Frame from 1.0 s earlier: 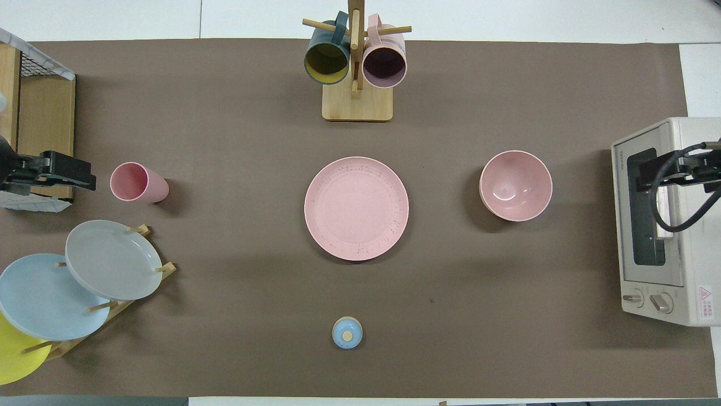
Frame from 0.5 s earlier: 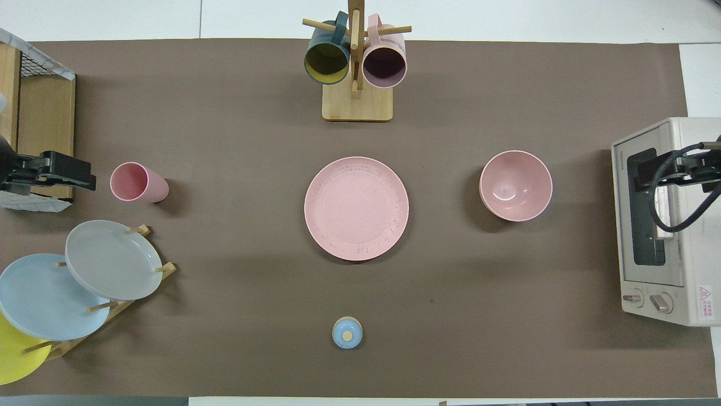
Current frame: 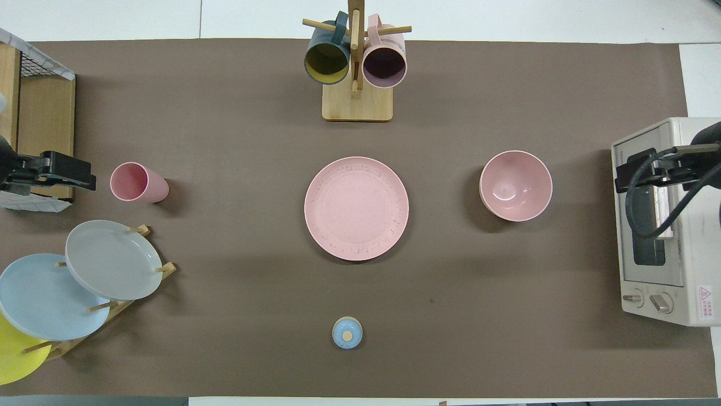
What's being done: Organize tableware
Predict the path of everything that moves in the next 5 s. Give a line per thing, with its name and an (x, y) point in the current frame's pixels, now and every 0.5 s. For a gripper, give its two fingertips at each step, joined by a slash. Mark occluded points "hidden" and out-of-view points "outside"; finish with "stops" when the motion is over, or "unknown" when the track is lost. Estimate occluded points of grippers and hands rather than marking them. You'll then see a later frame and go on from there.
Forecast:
pink bowl: (516, 186) (516, 186) (516, 186) (516, 186) (516, 186) (487, 188) (389, 197) (365, 199) (363, 201) (360, 205) (358, 208)
robot's left gripper: (88, 181)/(25, 186) (88, 181)/(26, 186) (91, 182)/(29, 186) (91, 182)/(29, 186) (91, 182)/(29, 186) (90, 181)/(28, 186) (97, 173)/(37, 178) (158, 169)/(114, 174) (168, 176)/(125, 182) (170, 178)/(134, 184) (154, 184)/(151, 184)
robot's right gripper: (685, 184)/(622, 186) (575, 169)/(522, 176) (511, 166)/(468, 173) (494, 184)/(458, 189) (481, 191)/(470, 192) (458, 185)/(455, 186) (347, 204)/(345, 204) (335, 194)/(333, 194) (333, 199)/(331, 199) (330, 203)/(328, 203) (328, 207)/(321, 207)

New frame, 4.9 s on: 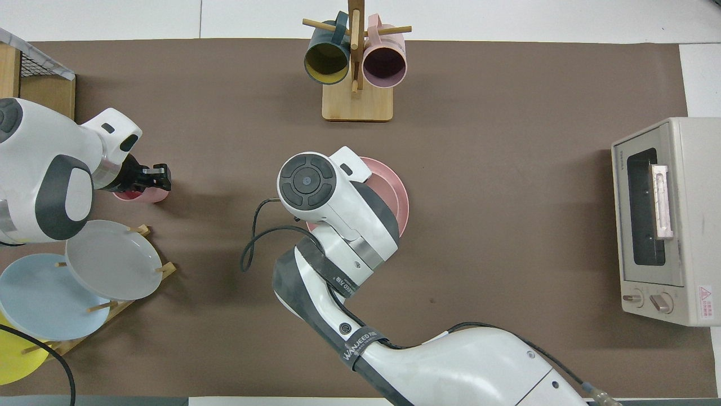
pink cup: (139, 183) (127, 177) (146, 166) (283, 180) hidden hidden hidden hidden (355, 211) stops
robot's left gripper: (159, 184)/(151, 185) (147, 176)/(145, 177) (165, 158)/(163, 158) (310, 172)/(307, 173) (376, 196)/(374, 197) (376, 202)/(374, 203) (372, 202)/(370, 203) (375, 198)/(360, 207) (347, 178)/(303, 200) (158, 157)/(102, 173) (103, 171)/(46, 179)
robot's right gripper: (329, 208)/(326, 208) (335, 196)/(314, 195) (461, 160)/(425, 158) (645, 159)/(584, 160) (665, 184)/(607, 185) (675, 197)/(619, 195) (686, 192)/(628, 191) (690, 192)/(634, 189) (701, 191)/(644, 189) (707, 190)/(650, 189) (709, 188)/(651, 187)

